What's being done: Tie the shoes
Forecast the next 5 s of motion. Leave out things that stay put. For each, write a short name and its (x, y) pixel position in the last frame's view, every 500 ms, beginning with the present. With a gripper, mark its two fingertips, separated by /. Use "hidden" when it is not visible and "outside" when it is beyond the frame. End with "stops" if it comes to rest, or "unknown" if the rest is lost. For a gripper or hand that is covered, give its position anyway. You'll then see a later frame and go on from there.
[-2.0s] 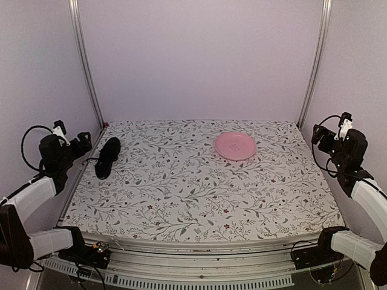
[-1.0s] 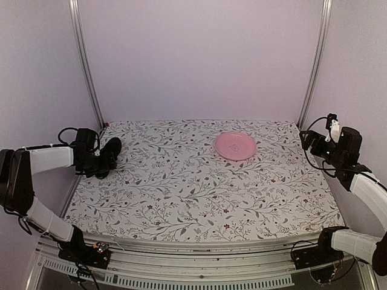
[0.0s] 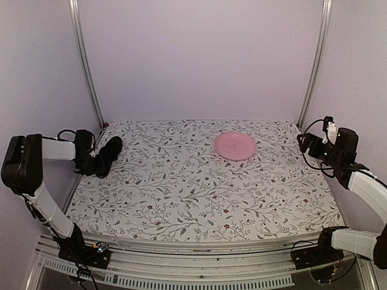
black lace-up shoe: (109, 156) (124, 154) (134, 113) (177, 128) (221, 135) (225, 137) (215, 157) (220, 189) stops
robot's left gripper: (96, 171)/(103, 169) (114, 165)/(115, 165) (123, 129)/(124, 129) (157, 142)/(158, 142) (200, 147)/(200, 147) (207, 152)/(208, 152) (196, 170)/(197, 170) (196, 195)/(212, 196) (209, 163)/(218, 169) (225, 170)/(229, 177) (228, 174)/(228, 174)
robot's right gripper: (298, 136)/(315, 142) (298, 137)/(314, 143) (298, 137)/(314, 143) (271, 142)/(284, 141) (236, 162)/(245, 154) (228, 153)/(233, 148) (235, 141)/(236, 141) (232, 164)/(232, 164) (232, 169)/(232, 169) (232, 169)/(232, 169) (230, 166)/(231, 166)

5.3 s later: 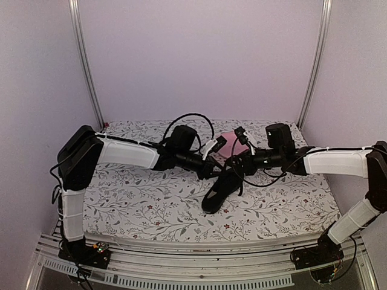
robot's left gripper: (226, 173)/(226, 174) (222, 178)/(222, 178) (219, 177)/(219, 177) (217, 176)/(217, 177) (215, 178)/(215, 178) (215, 174)/(216, 174) (216, 172)/(218, 174) (219, 168)/(221, 170) (221, 164)/(222, 164) (218, 165)/(218, 165) (217, 163)/(217, 163)
robot's right gripper: (228, 163)/(228, 163) (226, 160)/(232, 157) (230, 180)/(238, 177) (218, 197)/(225, 194) (225, 189)/(226, 189) (235, 151)/(235, 151) (222, 143)/(222, 142) (221, 143)/(222, 143) (221, 145)/(222, 144) (224, 145)/(235, 143) (225, 174)/(232, 171)

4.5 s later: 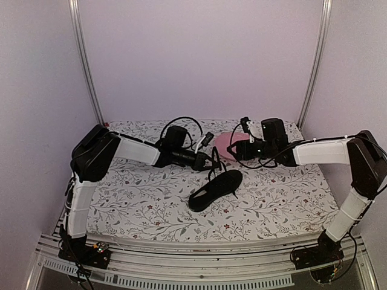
robot's right gripper: (227, 150)/(238, 147) (225, 175)/(232, 173) (225, 178)/(228, 177) (219, 161)/(220, 161) (207, 164)/(207, 164) (204, 163)/(204, 163) (201, 164)/(201, 164) (200, 161)/(200, 161) (201, 164)/(201, 163) (208, 167)/(208, 166) (206, 169)/(206, 169)

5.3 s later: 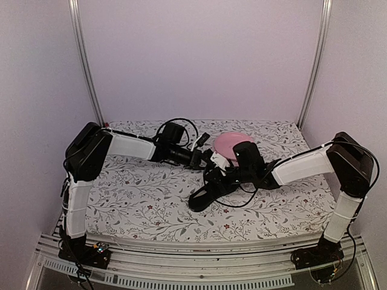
robot's left gripper: (213, 167)/(213, 167) (214, 165)/(214, 165) (215, 165)/(215, 165) (215, 165)/(215, 165) (215, 165)/(215, 165) (213, 165)/(213, 165) (212, 166)/(213, 165) (209, 166)/(212, 165) (198, 164)/(204, 163) (194, 164)/(201, 164) (191, 162)/(196, 164)
robot's right gripper: (204, 179)/(205, 179) (209, 180)/(209, 179) (207, 167)/(207, 167) (206, 173)/(206, 173) (210, 175)/(210, 174) (212, 174)/(213, 174) (208, 170)/(208, 169) (205, 170)/(205, 170) (205, 168)/(205, 168) stops

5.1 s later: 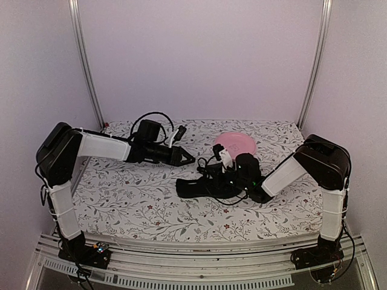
robot's left gripper: (190, 160)/(194, 161) (190, 181)/(194, 180) (201, 202)/(204, 201) (192, 174)/(198, 176) (198, 178)/(202, 182) (200, 183)/(200, 183) (201, 176)/(201, 176) (201, 176)/(201, 176) (201, 175)/(201, 175) (203, 178)/(203, 178) (205, 186)/(205, 186)
robot's right gripper: (207, 167)/(207, 167) (208, 167)/(208, 167) (210, 171)/(211, 170) (212, 175)/(213, 175) (212, 175)/(212, 175) (211, 174)/(212, 174) (204, 165)/(204, 165) (206, 179)/(207, 178) (208, 182)/(208, 182) (201, 176)/(201, 176) (204, 175)/(204, 175)

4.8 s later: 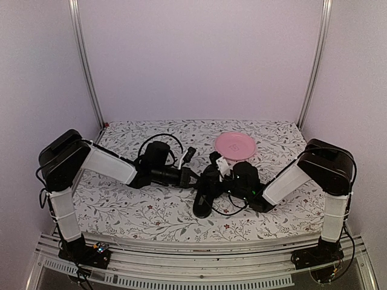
robot's left gripper: (204, 183)/(204, 183) (198, 190)/(202, 189) (193, 163)/(199, 162) (202, 167)/(207, 165) (206, 173)/(210, 171) (207, 171)/(207, 171) (206, 162)/(206, 161) (206, 161)/(206, 161) (206, 161)/(207, 161) (203, 162)/(208, 161) (195, 179)/(200, 182)
robot's right gripper: (204, 175)/(204, 175) (206, 170)/(206, 170) (206, 170)/(206, 170) (206, 171)/(207, 171) (206, 173)/(207, 173) (207, 173)/(207, 173) (215, 180)/(221, 176) (218, 176)/(226, 171) (207, 170)/(213, 165) (208, 165)/(208, 165) (215, 164)/(216, 163)

